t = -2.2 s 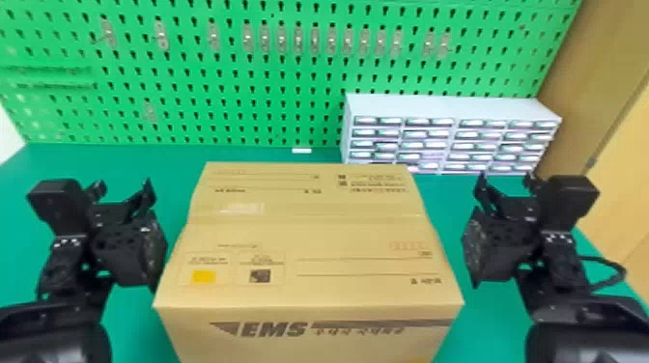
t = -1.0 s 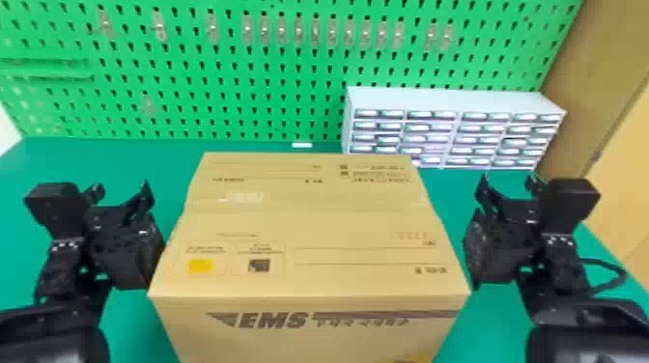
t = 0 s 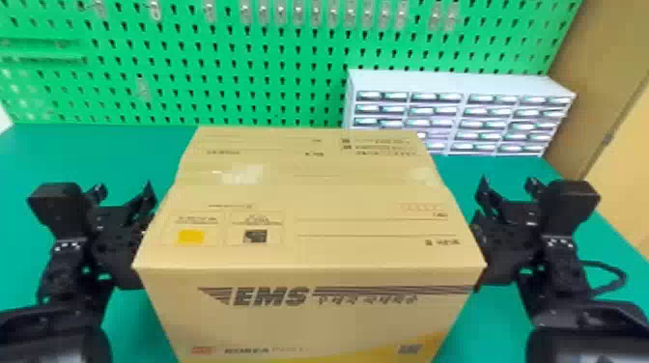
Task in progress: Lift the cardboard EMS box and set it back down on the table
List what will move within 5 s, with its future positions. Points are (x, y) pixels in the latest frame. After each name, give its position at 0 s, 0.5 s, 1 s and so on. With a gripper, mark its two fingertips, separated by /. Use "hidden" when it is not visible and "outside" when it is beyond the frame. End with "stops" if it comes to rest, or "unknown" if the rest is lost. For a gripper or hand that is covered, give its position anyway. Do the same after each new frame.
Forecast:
cardboard EMS box: (309, 248) (309, 244) (309, 239) (309, 239) (316, 238) (320, 237) (321, 233) (321, 219) (319, 192) (318, 179) (319, 177)
left gripper: (102, 187)/(150, 184) (101, 187)/(149, 184) (99, 188)/(147, 185) (117, 188)/(164, 186) (145, 187)/(191, 185) (157, 185)/(202, 184) (158, 180)/(202, 179) (156, 164)/(200, 164) (145, 136)/(191, 136) (141, 122)/(187, 122) (142, 119)/(187, 119)
right gripper: (483, 178)/(530, 180) (485, 177)/(532, 179) (487, 176)/(534, 178) (478, 172)/(524, 173) (460, 169)/(505, 170) (452, 169)/(497, 169) (452, 167)/(497, 167) (455, 154)/(500, 154) (460, 128)/(507, 128) (464, 113)/(510, 113) (465, 110)/(512, 110)

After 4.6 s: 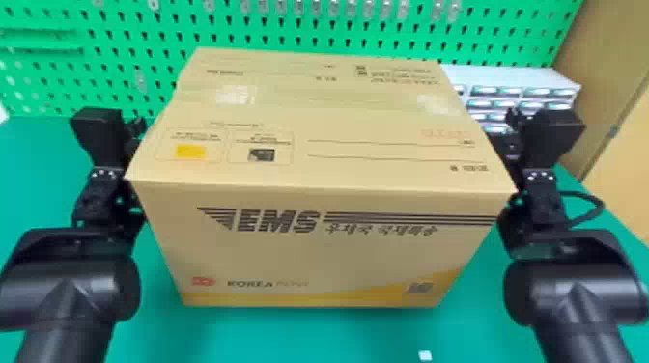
cardboard EMS box: (318, 177) (319, 177) (319, 181) (319, 184) (318, 184) (319, 213) (318, 232) stops
left gripper: (141, 120)/(187, 120) (142, 119)/(188, 119) (145, 121)/(190, 121) (147, 122)/(191, 122) (146, 122)/(191, 122) (154, 151)/(199, 151) (159, 176)/(204, 175) (142, 179)/(187, 177) (125, 180)/(171, 178) (110, 178)/(155, 176) (109, 179)/(155, 177)
right gripper: (464, 111)/(511, 111) (465, 110)/(512, 110) (467, 106)/(513, 106) (467, 105)/(514, 105) (467, 105)/(513, 105) (456, 141)/(502, 141) (448, 168)/(494, 168) (464, 173)/(510, 175) (481, 177)/(528, 181) (501, 180)/(547, 185) (504, 180)/(550, 185)

